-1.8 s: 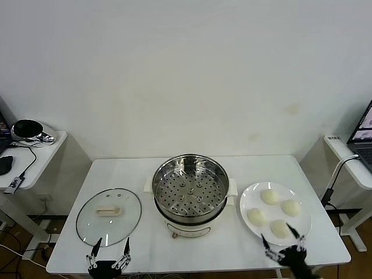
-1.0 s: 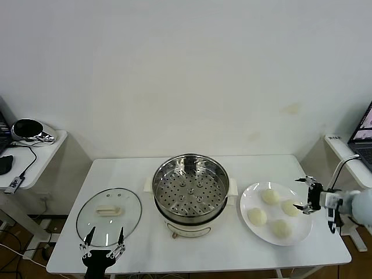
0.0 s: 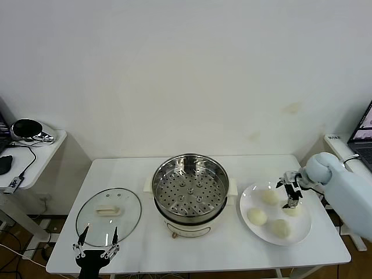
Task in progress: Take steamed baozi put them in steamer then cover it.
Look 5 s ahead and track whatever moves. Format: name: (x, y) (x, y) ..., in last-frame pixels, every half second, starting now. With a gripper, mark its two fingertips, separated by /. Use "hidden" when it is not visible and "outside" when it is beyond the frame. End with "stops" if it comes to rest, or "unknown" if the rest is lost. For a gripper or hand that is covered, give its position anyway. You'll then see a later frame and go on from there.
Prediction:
white baozi: (270, 196) (270, 196) (270, 195) (266, 184) (246, 147) (206, 150) (190, 164) (189, 171) stops
robot's left gripper: (87, 226)/(116, 227) (85, 225)/(114, 226) (85, 224)/(114, 225) (85, 222)/(114, 223) (82, 220)/(111, 221) (77, 220)/(107, 220) (73, 221)/(103, 221) (72, 221)/(102, 221) (71, 219)/(102, 219) (73, 215)/(104, 215) (74, 213)/(104, 215)
robot's right gripper: (274, 188)/(280, 207) (269, 189)/(274, 205) (269, 190)/(273, 203) (268, 170)/(272, 182) (233, 133)/(239, 146) (190, 150)/(201, 160) (180, 167)/(194, 173) (182, 170)/(197, 174) (181, 162)/(201, 171) (222, 151)/(235, 172) (262, 185)/(269, 208)

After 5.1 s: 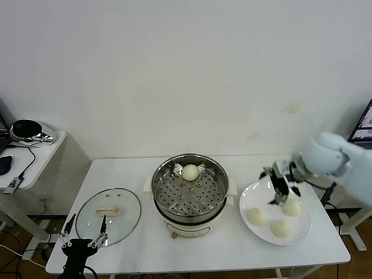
white baozi: (257, 217) (257, 217) (257, 217) (258, 214) (264, 204) (229, 182) (196, 168) (175, 184) (169, 189) stops
robot's right gripper: (264, 191)/(272, 215) (264, 204)/(271, 226) (254, 206)/(261, 226) (254, 210)/(258, 223) (263, 190)/(267, 202) (229, 153)/(233, 168) (187, 169)/(191, 182) (171, 181)/(173, 194) (173, 171)/(176, 192) (228, 162)/(233, 184) (273, 192)/(282, 215)

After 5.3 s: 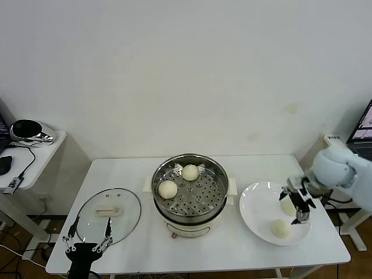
white baozi: (281, 228) (281, 228) (281, 228) (282, 223) (275, 207) (238, 181) (206, 175) (191, 197) (189, 207) stops
robot's left gripper: (77, 216)/(109, 217) (76, 219)/(107, 220) (74, 219)/(105, 220) (74, 219)/(105, 220) (74, 217)/(106, 218) (73, 215)/(105, 215) (67, 214)/(100, 214) (64, 215)/(97, 214) (65, 216)/(97, 215) (68, 214)/(100, 214) (74, 213)/(105, 214)
robot's right gripper: (283, 208)/(293, 231) (284, 217)/(294, 240) (280, 221)/(287, 240) (278, 222)/(284, 236) (279, 190)/(283, 204) (233, 153)/(241, 167) (194, 176)/(207, 185) (181, 200)/(197, 204) (180, 203)/(203, 206) (203, 169)/(223, 184) (264, 174)/(274, 195)

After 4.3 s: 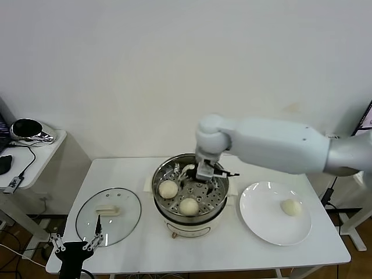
white baozi: (291, 208) (291, 208) (291, 208) (291, 208) (291, 207) (289, 202) (276, 185) (236, 174) (212, 177) (208, 185) (209, 187)
robot's left gripper: (66, 215)/(98, 215) (72, 212)/(104, 213) (73, 214)/(105, 216) (69, 217)/(101, 218) (69, 217)/(101, 218) (69, 217)/(101, 218) (74, 216)/(105, 217) (76, 214)/(106, 216) stops
robot's right gripper: (187, 184)/(210, 192) (242, 167)/(256, 187) (284, 184)/(292, 206) (291, 195)/(298, 216) (290, 199)/(294, 216) (290, 197)/(293, 210) (272, 170)/(276, 184) (229, 159)/(233, 174) (210, 174)/(213, 189) (209, 179)/(211, 193) (211, 174)/(214, 193)

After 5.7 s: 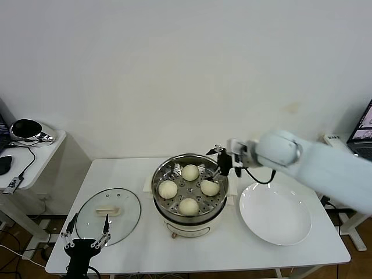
glass lid with cream handle: (109, 217) (109, 217) (109, 217) (109, 217) (109, 217) (109, 217) (108, 214) (107, 214) (102, 211) (117, 203) (137, 193)
robot's left gripper: (76, 213)/(106, 214) (74, 216)/(104, 217) (80, 213)/(101, 225) (96, 212)/(103, 226) (100, 199)/(103, 213) (101, 190)/(104, 205) (100, 189)/(104, 202) (103, 194)/(105, 197) (99, 192)/(100, 193) (77, 170)/(78, 171) (111, 153)/(112, 155)
robot's right gripper: (206, 155)/(202, 178) (217, 130)/(199, 151) (292, 154)/(264, 161) (358, 183)/(324, 179) outside/(345, 191) outside/(350, 196) outside/(348, 198) outside/(346, 200) outside/(344, 200) (371, 206)/(336, 200) (363, 205)/(328, 199)

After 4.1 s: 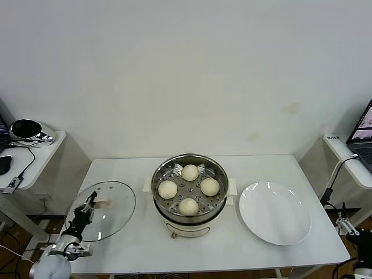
glass lid with cream handle: (101, 210) (121, 201) (141, 191) (162, 184) (189, 183) stops
robot's left gripper: (96, 190)/(96, 191) (77, 164)/(78, 166) (122, 153)/(122, 155) (157, 158)/(158, 160) (185, 158)/(185, 160) (188, 158)/(189, 160) (187, 159)/(187, 161) (186, 160)/(187, 161) (188, 161)/(188, 163) (187, 160)/(188, 167) (149, 169)/(166, 185)
robot's right gripper: outside/(343, 200) (370, 205)/(334, 200) (361, 204)/(327, 199) (349, 203)/(316, 198) (349, 204)/(316, 200) (346, 205)/(314, 202) (345, 206)/(312, 202) (340, 206)/(309, 202) (339, 205)/(308, 202) (337, 206)/(306, 203) (331, 206)/(300, 204)

